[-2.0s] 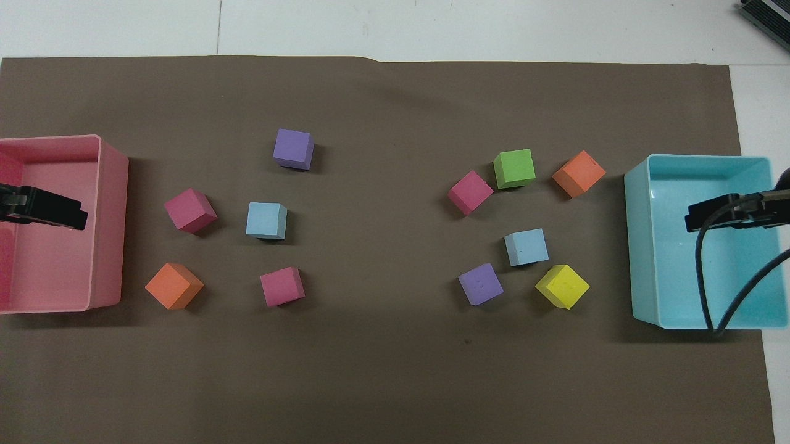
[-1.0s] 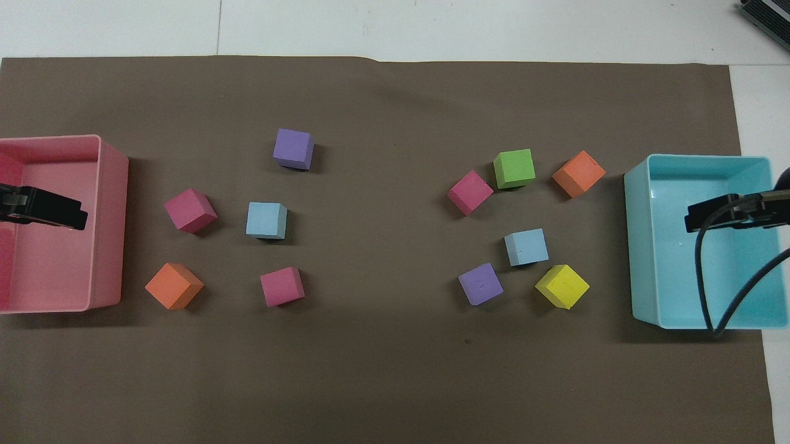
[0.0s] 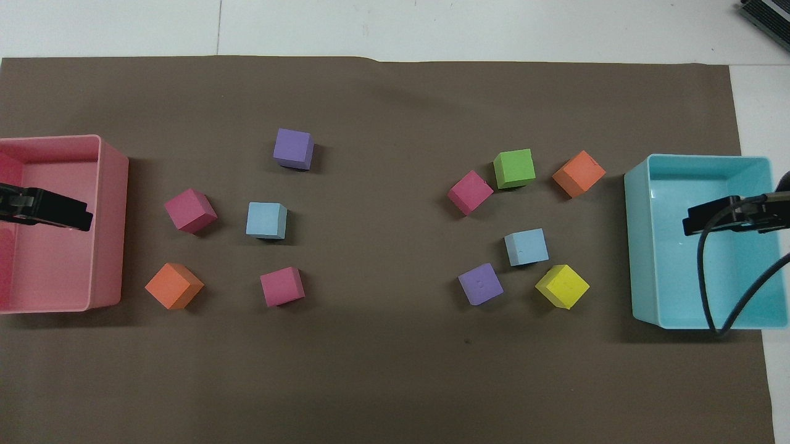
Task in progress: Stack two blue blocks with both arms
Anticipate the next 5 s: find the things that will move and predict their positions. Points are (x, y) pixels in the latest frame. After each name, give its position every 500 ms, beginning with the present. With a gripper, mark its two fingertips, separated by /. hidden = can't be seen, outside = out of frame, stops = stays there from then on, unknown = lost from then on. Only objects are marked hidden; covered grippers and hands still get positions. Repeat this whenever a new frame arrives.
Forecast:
light blue block: (526, 247) (526, 247) (526, 247) (526, 247) (526, 247) (526, 247) (526, 247) (526, 247) (525, 246) (528, 229) (533, 213)
robot's left gripper: (81, 220)/(5, 212) (79, 220)/(3, 213) (80, 211)/(4, 204) (79, 196)/(3, 188) (81, 207)/(6, 200) (82, 214)/(7, 207) (77, 217)/(2, 211) stops
robot's right gripper: (759, 224)/(690, 226) (740, 223)/(672, 228) (670, 212)/(610, 222) (587, 220)/(536, 226) (568, 235)/(522, 240) (555, 239)/(511, 245) (548, 247)/(506, 253) (547, 253)/(506, 258) (536, 256)/(511, 257) (539, 239)/(514, 239) (552, 226)/(524, 227)

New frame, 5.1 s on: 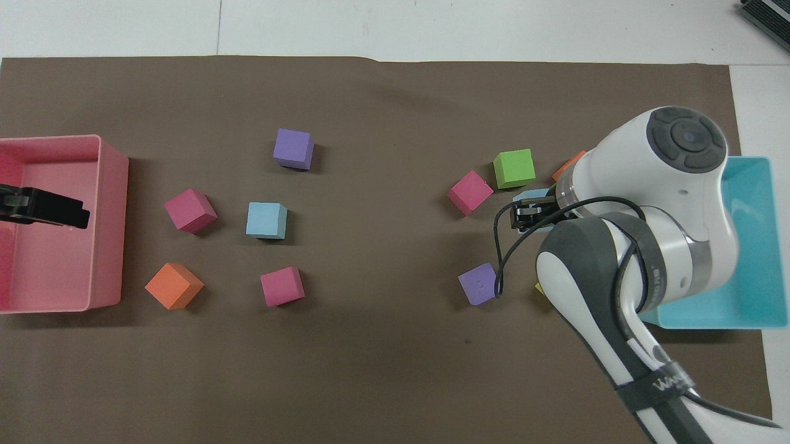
light blue block: (535, 210) (470, 209) hidden hidden hidden hidden hidden hidden hidden hidden (374, 236)
robot's left gripper: (78, 218)/(3, 211) (81, 218)/(6, 211) (82, 219)/(7, 211) (82, 219)/(7, 211) (82, 219)/(7, 211) (82, 218)/(7, 211) (82, 218)/(7, 211) (82, 218)/(7, 211) (85, 214)/(10, 207) (86, 210)/(11, 202) (112, 187)/(39, 178)
robot's right gripper: (550, 224)/(522, 225) (480, 221)/(453, 222) (427, 223)/(401, 225) (403, 229)/(377, 231) (392, 236)/(368, 237) (386, 243)/(362, 244) (388, 245)/(364, 246) (388, 245)/(364, 245) (395, 245)/(357, 244) (396, 233)/(350, 233) (421, 216)/(374, 213)

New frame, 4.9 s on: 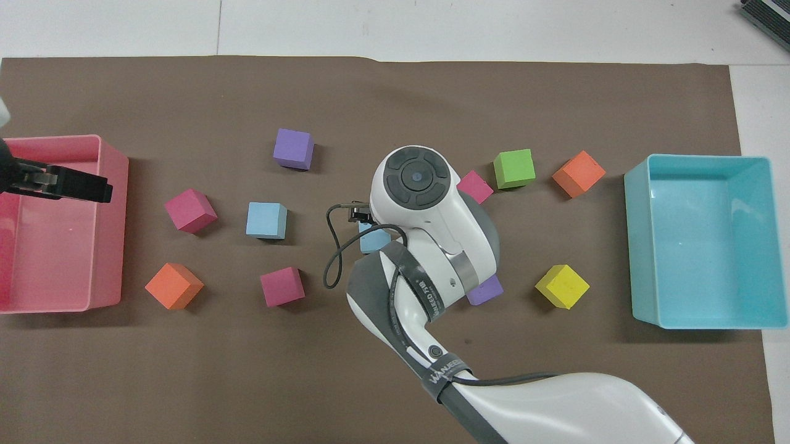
robot's left gripper: (105, 190)/(31, 181) (172, 167)/(109, 157) (233, 177)/(179, 169) (267, 194)/(220, 188) (275, 204)/(230, 198) (276, 206)/(231, 201) (281, 212)/(238, 207) (287, 219)/(246, 214) (294, 221)/(252, 218) (289, 220)/(254, 221) (280, 213)/(253, 214)
robot's right gripper: (416, 219)/(369, 216) (438, 212)/(394, 207) (447, 214)/(409, 208) (431, 228)/(419, 226) (419, 235)/(419, 235) (416, 241)/(416, 241) (416, 238)/(415, 238) stops

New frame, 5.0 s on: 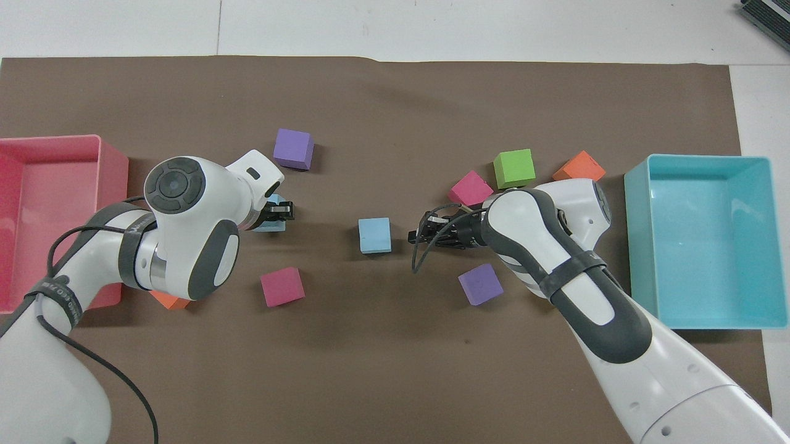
light blue block: (268, 213) (304, 206) (357, 212) (374, 224) stops
robot's left gripper: (280, 213)/(253, 214) (320, 206)/(291, 207) (376, 211)/(348, 213) (385, 228)/(357, 230) (386, 228)/(358, 231) (387, 232)/(359, 235) (388, 232)/(360, 235) (386, 231)/(359, 234) (386, 231)/(358, 233) (388, 230)/(355, 233) (394, 227)/(349, 231)

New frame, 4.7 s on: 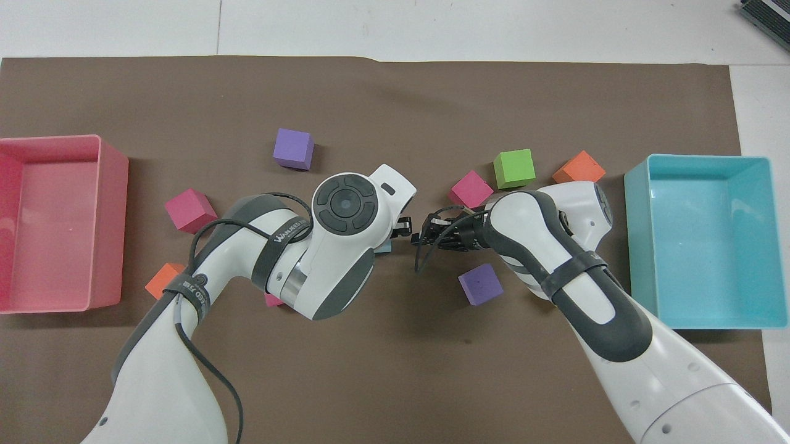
robot's left gripper: (389, 230)/(354, 233) (396, 222)/(349, 226) (351, 209)/(299, 212) (204, 195)/(145, 189) (117, 192)/(47, 182) (102, 198)/(30, 188) (91, 212)/(18, 204) (85, 211)/(12, 204) (85, 211)/(12, 204) (80, 211)/(6, 204) (78, 211)/(4, 205)
robot's right gripper: (413, 240)/(413, 240) (413, 240)/(413, 240) (413, 239)/(413, 239) (419, 232)/(419, 232) (461, 217)/(451, 214) (530, 211)/(490, 210) (597, 191)/(545, 197) (655, 188)/(595, 190) (751, 201)/(681, 198) outside/(722, 214) outside/(719, 231)

